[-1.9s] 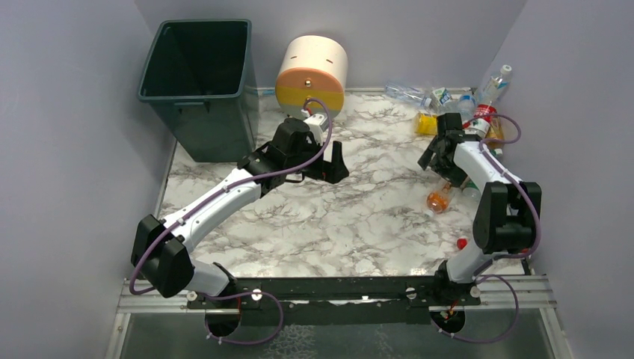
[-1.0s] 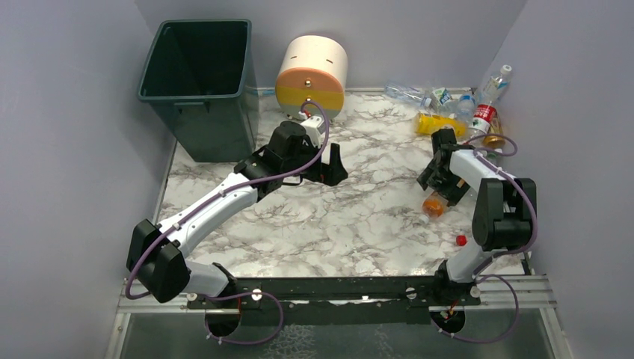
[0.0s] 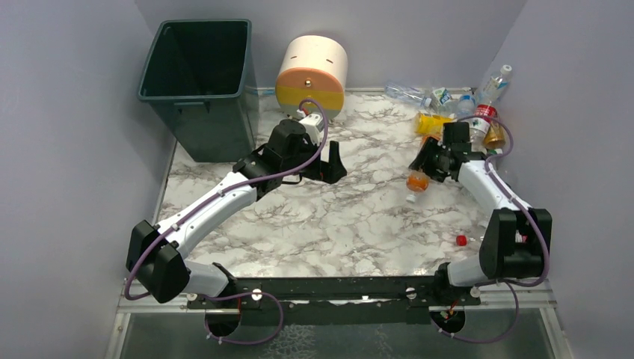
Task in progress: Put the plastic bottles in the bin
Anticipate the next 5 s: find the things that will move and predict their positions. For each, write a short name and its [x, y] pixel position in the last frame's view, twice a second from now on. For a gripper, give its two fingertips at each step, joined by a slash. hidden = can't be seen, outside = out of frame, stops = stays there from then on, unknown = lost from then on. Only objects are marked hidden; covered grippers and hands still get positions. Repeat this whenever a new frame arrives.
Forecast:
orange drink bottle: [422, 167] [382, 168] [358, 171] [347, 170] [339, 177] [332, 180] [325, 182] [322, 178] [318, 163] [304, 131] [270, 81]
left gripper: [346, 174]/[335, 142] [349, 169]/[336, 137] [349, 167]/[335, 133] [343, 167]/[328, 132] [332, 153]/[311, 125] [330, 150]/[307, 123] [330, 150]/[308, 123] [328, 147]/[307, 121] [326, 131]/[302, 104] [308, 99]/[282, 74] [264, 53]/[239, 33]
right gripper: [411, 168]/[433, 176] [369, 172]/[388, 166] [344, 177]/[361, 168] [334, 178]/[352, 169] [325, 184]/[343, 175] [318, 187]/[336, 177] [310, 189]/[329, 178] [309, 187]/[329, 180] [313, 187]/[336, 191] [322, 195]/[345, 205] [331, 209]/[354, 218]

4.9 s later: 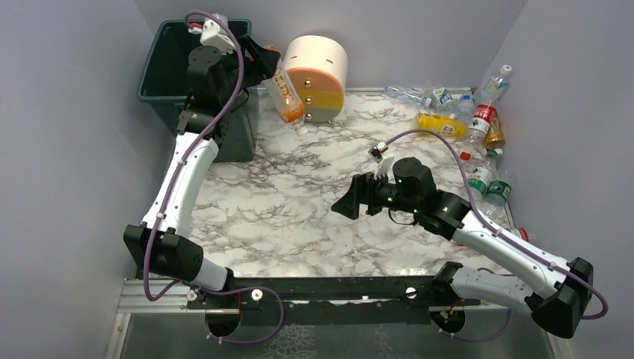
orange drink bottle: [282, 89] [234, 60] [212, 52] [202, 65] [193, 75] hidden hidden hidden hidden hidden hidden
yellow juice bottle: [441, 125] [441, 125] [441, 125] [441, 125] [441, 125] [441, 125] [441, 125] [440, 126] [438, 127] [437, 132] [437, 137]
clear bottle with red label: [479, 124] [479, 124] [479, 124] [479, 124] [479, 124] [479, 124] [479, 124] [483, 126] [484, 129] [479, 142] [471, 156]
left gripper: [279, 58]/[250, 37] [219, 42]/[210, 23] [201, 42]/[187, 16] [188, 55]/[170, 19] [184, 59]/[159, 20] [208, 45]/[174, 18] [252, 97]/[220, 73] [282, 148]/[254, 123] [291, 163]/[266, 136] [302, 169]/[280, 141] [312, 174]/[293, 144]
right gripper: [332, 208]/[355, 218] [329, 209]/[351, 218] [331, 211]/[354, 221] [334, 203]/[353, 213] [340, 192]/[355, 202] [378, 156]/[392, 164] [403, 122]/[418, 131] [405, 105]/[418, 115] [404, 103]/[417, 113] [406, 103]/[421, 112] [410, 101]/[426, 110]

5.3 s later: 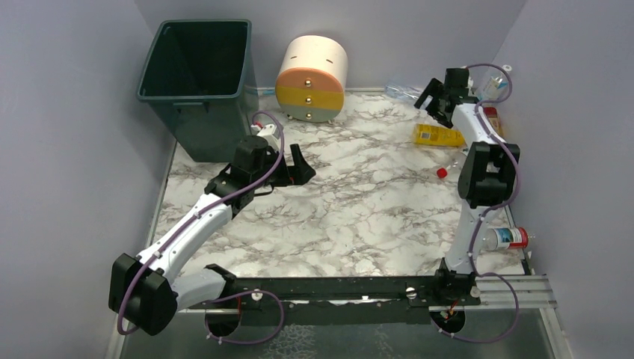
yellow juice bottle: [438, 136] [434, 148] [430, 160] [425, 169] [418, 174] [416, 177] [413, 179] [410, 179] [405, 175] [396, 160] [369, 170]
red-capped bottle with picture label: [497, 239] [498, 243] [500, 247] [500, 249] stops
left gripper: [315, 174]/[295, 144] [320, 177]/[301, 147] [324, 180]/[307, 150] [329, 183]/[314, 153] [335, 187]/[321, 156] [342, 190]/[328, 159] [345, 189]/[333, 158] [350, 190]/[338, 160] [356, 196]/[343, 165] [363, 202]/[347, 171] [366, 196]/[350, 165]
right gripper: [415, 106]/[430, 114] [409, 117]/[425, 125] [404, 128]/[419, 135] [407, 128]/[423, 133] [410, 151]/[425, 153] [407, 169]/[423, 169] [400, 175]/[418, 175] [396, 177]/[415, 176] [392, 172]/[411, 172] [380, 158]/[401, 162] [355, 170]/[374, 171]

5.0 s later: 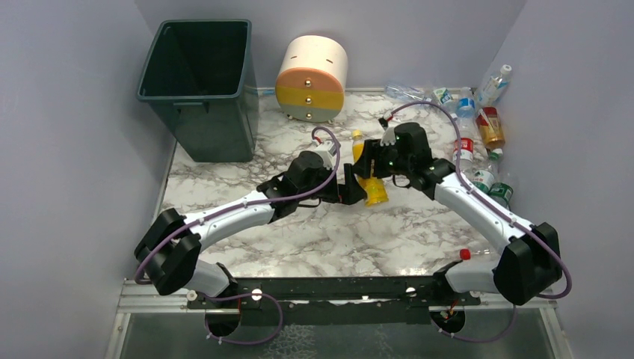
yellow juice bottle: [369, 171] [357, 172] [354, 170] [354, 169] [358, 169] [358, 168] [359, 167] [352, 143] [301, 72] [219, 18] [184, 36]
left gripper: [366, 196]/[350, 165] [369, 194]/[352, 164] [369, 193]/[351, 163] [368, 193]/[350, 164] [369, 193]/[350, 165] [368, 193]/[349, 163] [368, 192]/[348, 162] [362, 172]/[342, 141] [319, 100]/[291, 73] [243, 39]/[207, 15] [210, 53]/[176, 28]
right gripper: [355, 171]/[373, 171] [342, 173]/[363, 171] [339, 169]/[361, 168] [339, 168]/[361, 168] [338, 163]/[362, 173] [340, 157]/[365, 169] [343, 150]/[369, 164] [361, 137]/[387, 156] [367, 137]/[393, 160] [366, 146]/[391, 166] [365, 147]/[390, 167]

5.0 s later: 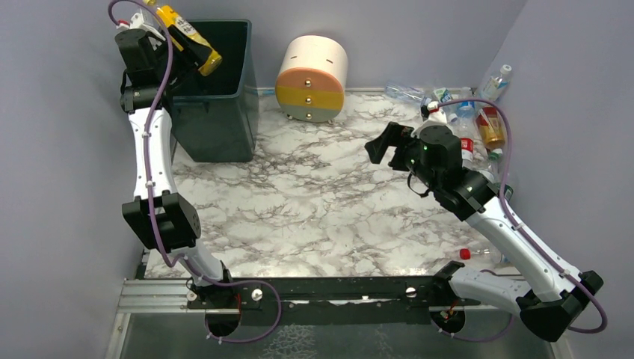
yellow juice bottle: [184, 36] hidden hidden [210, 96] stops
clear bottle with red label: [463, 153] [463, 153] [463, 153] [463, 153] [462, 154] [462, 155] [441, 157] [421, 160] [405, 157] [392, 150] [373, 150]
left gripper: [210, 53]/[176, 28] [215, 56]/[181, 28] [270, 55]/[234, 24] [321, 128]/[295, 92] [322, 140]/[297, 105] [324, 152]/[298, 117] [328, 160]/[303, 125] [332, 169]/[309, 134] [336, 174]/[314, 138] [343, 176]/[320, 139] [351, 180]/[321, 146]
right gripper: [365, 147]/[390, 167] [365, 148]/[389, 168] [371, 157]/[389, 168] [434, 142]/[449, 151] [438, 143]/[455, 152] [443, 144]/[461, 153] [426, 148]/[445, 157] [409, 153]/[429, 161] [394, 152]/[416, 161] [381, 147]/[407, 157] [362, 146]/[389, 157]

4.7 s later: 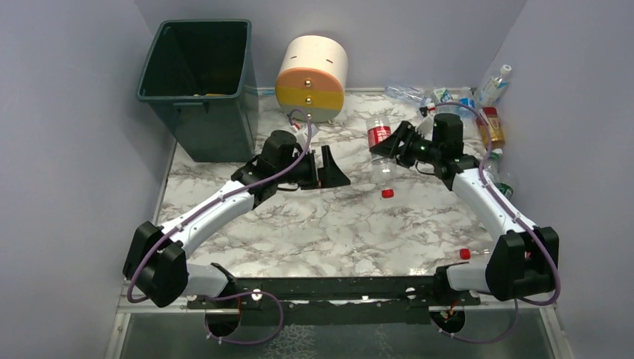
clear bottle with red label: [381, 154] [368, 148] [347, 155] [340, 157] [338, 155] [338, 153] [327, 130] [306, 91] [265, 61] [215, 37] [179, 22]
left gripper: [350, 182]/[326, 146] [353, 178]/[317, 147] [359, 176]/[321, 148] [358, 176]/[322, 149] [358, 174]/[323, 148] [356, 173]/[323, 146] [348, 152]/[314, 126] [330, 113]/[293, 89] [290, 79]/[252, 59] [241, 48]/[201, 33] [207, 30]/[167, 18]
right gripper: [371, 150]/[397, 160] [356, 143]/[383, 156] [335, 150]/[365, 163] [328, 151]/[359, 164] [326, 150]/[357, 164] [330, 145]/[364, 164] [344, 136]/[379, 159] [350, 137]/[385, 159] [349, 144]/[383, 164] [348, 150]/[382, 169] [347, 155]/[381, 173]

